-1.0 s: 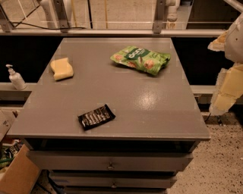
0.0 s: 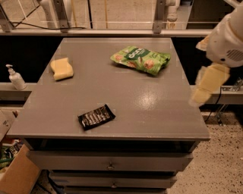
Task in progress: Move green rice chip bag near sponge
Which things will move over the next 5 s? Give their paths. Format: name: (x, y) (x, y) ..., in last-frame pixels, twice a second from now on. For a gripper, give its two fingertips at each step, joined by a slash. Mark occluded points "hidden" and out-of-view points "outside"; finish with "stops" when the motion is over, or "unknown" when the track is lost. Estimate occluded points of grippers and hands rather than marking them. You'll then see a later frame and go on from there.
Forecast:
green rice chip bag: (141, 60) (141, 60) (141, 60) (141, 60) (141, 60) (141, 60) (141, 60) (140, 60) (137, 59) (130, 56) (121, 51)
robot gripper with yellow fingers: (194, 104)/(197, 46) (188, 99)/(195, 42) (182, 94)/(192, 38) (163, 86)/(178, 41) (152, 79)/(168, 43) (146, 77)/(161, 45) (142, 75)/(156, 48) (140, 72)/(151, 51) (139, 70)/(146, 56) (135, 63)/(141, 53) (129, 59)/(134, 49)

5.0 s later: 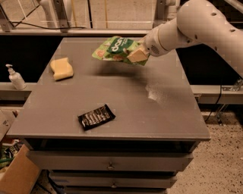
green rice chip bag: (121, 51) (109, 49) (97, 51) (88, 52) (80, 54) (76, 56) stops
yellow sponge: (62, 69) (62, 69) (62, 69) (62, 69) (58, 69) (54, 69) (52, 69) stops
robot gripper with yellow fingers: (129, 59)/(134, 49) (117, 57)/(122, 47) (105, 58)/(110, 48) (94, 58)/(98, 48) (84, 59)/(88, 50) (81, 63)/(81, 54) (80, 66)/(79, 55) (79, 69)/(78, 54) (78, 72)/(77, 54) (87, 71)/(88, 53) (97, 70)/(98, 53)

